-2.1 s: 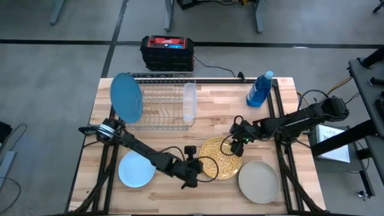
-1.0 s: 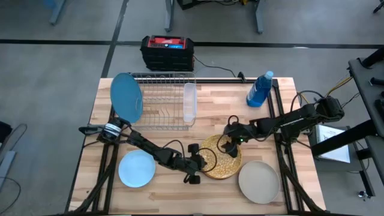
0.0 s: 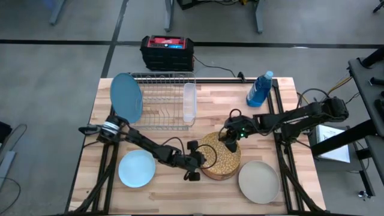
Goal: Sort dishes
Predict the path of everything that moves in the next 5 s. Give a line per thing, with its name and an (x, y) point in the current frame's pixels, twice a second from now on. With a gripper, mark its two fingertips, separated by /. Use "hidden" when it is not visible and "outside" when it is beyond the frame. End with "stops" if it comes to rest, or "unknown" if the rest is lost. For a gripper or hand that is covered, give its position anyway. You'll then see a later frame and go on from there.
yellow patterned plate: (220, 153) (222, 150) (222, 144) (222, 139) (219, 134) (215, 131) (212, 127) (209, 125) (196, 117) (173, 100) (155, 92)
robot's left gripper: (206, 161)/(206, 161) (207, 159)/(207, 159) (210, 151)/(210, 151) (204, 136)/(205, 139) (200, 127)/(204, 136) (201, 129)/(205, 139) (202, 129)/(202, 130) (197, 127)/(197, 127) (184, 118)/(184, 119) (161, 104)/(162, 104) (141, 93)/(142, 93)
robot's right gripper: (220, 139)/(220, 138) (221, 137)/(221, 136) (223, 132)/(223, 132) (223, 129)/(223, 129) (222, 126)/(222, 126) (221, 124)/(221, 124) (217, 122)/(217, 122) (215, 118)/(215, 113) (222, 111)/(225, 100) (226, 112)/(229, 103) (221, 116)/(224, 107)

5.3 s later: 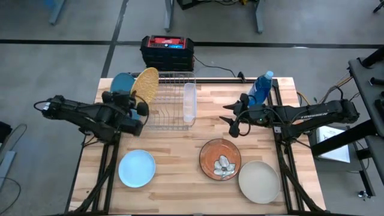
yellow patterned plate: (145, 88) (137, 86) (136, 90) (136, 94) (137, 97) stops
robot's left gripper: (134, 90)/(135, 90) (128, 88)/(128, 88) (127, 91)/(128, 91) (127, 96)/(128, 96) (129, 98)/(130, 98) (131, 100)/(133, 100) (131, 99)/(135, 100) (130, 95)/(137, 97) (144, 98)/(150, 101) (174, 128)/(177, 135) (179, 138)/(181, 145)
robot's right gripper: (219, 117)/(223, 108) (219, 117)/(222, 107) (219, 117)/(222, 108) (219, 117)/(222, 108) (219, 117)/(222, 108) (219, 118)/(222, 108) (219, 118)/(223, 109) (219, 118)/(223, 109) (222, 119)/(225, 109) (230, 136)/(232, 128) (231, 142)/(232, 133)

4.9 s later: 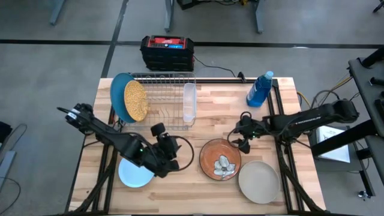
brown flower plate: (220, 160) (219, 162) (218, 163) (217, 163) (215, 152) (214, 146) (215, 141) (213, 141) (211, 143) stops
robot's left gripper: (178, 138)/(181, 144) (180, 143)/(181, 149) (181, 144)/(182, 150) (181, 145)/(184, 151) (187, 146)/(190, 151) (192, 149)/(194, 156) (194, 141)/(193, 149) (194, 137)/(195, 143) (200, 137)/(201, 143) (201, 142)/(201, 143) (201, 141)/(201, 142)
robot's right gripper: (232, 142)/(233, 133) (228, 145)/(230, 136) (222, 148)/(223, 142) (220, 145)/(220, 145) (217, 134)/(217, 134) (220, 131)/(220, 131) (222, 132)/(222, 132) (221, 133)/(221, 132) (217, 137)/(217, 137) (214, 137)/(214, 137) (217, 135)/(218, 132)

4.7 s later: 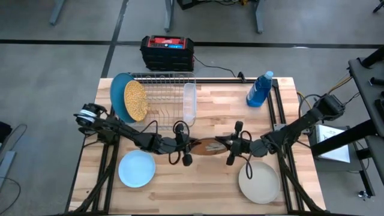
brown flower plate: (209, 146) (212, 145) (202, 141) (184, 124) (161, 104) (148, 94) (141, 89) (142, 92) (143, 94) (145, 95) (148, 97)
robot's left gripper: (201, 142)/(201, 143) (201, 141)/(202, 142) (193, 138)/(194, 139) (172, 123)/(173, 124) (149, 100)/(150, 100) (131, 85)/(132, 85) (132, 86)/(133, 86) (133, 89)/(134, 90) (135, 91)/(136, 91) (138, 92)/(139, 92) (143, 94)/(144, 95)
robot's right gripper: (215, 137)/(215, 137) (218, 135)/(220, 129) (224, 130)/(228, 119) (226, 127)/(230, 116) (225, 122)/(230, 112) (224, 117)/(230, 107) stops

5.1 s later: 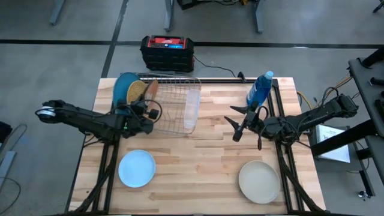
robot's left gripper: (144, 95)/(144, 95) (144, 94)/(145, 95) (142, 94)/(146, 95) (142, 91)/(149, 93) (142, 84)/(150, 87) (148, 80)/(156, 85) (150, 84)/(157, 89) (150, 88)/(157, 94) (169, 108)/(174, 115) (184, 122)/(187, 130) (184, 129)/(186, 137)
robot's right gripper: (224, 116)/(230, 107) (224, 116)/(230, 107) (224, 117)/(230, 107) (224, 117)/(230, 107) (219, 125)/(222, 116) (197, 142)/(198, 136) (188, 137)/(188, 134) (189, 128)/(189, 128) (206, 136)/(206, 136) (233, 138)/(233, 138) (240, 144)/(240, 144)

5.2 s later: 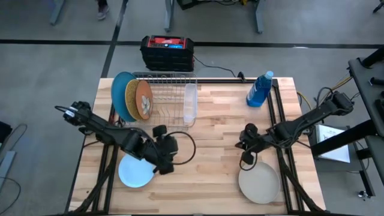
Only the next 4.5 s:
beige plate: (259, 182) (259, 182) (259, 182) (256, 178) (253, 180) (249, 178) stops
robot's right gripper: (235, 146)/(235, 146) (244, 160)/(244, 158) (249, 164)/(248, 159) (250, 164)/(250, 160) (248, 159)/(248, 159) (247, 158)/(246, 157) (241, 159)/(240, 153) (240, 159)/(240, 154) (241, 158)/(241, 154) (241, 155)/(241, 155)

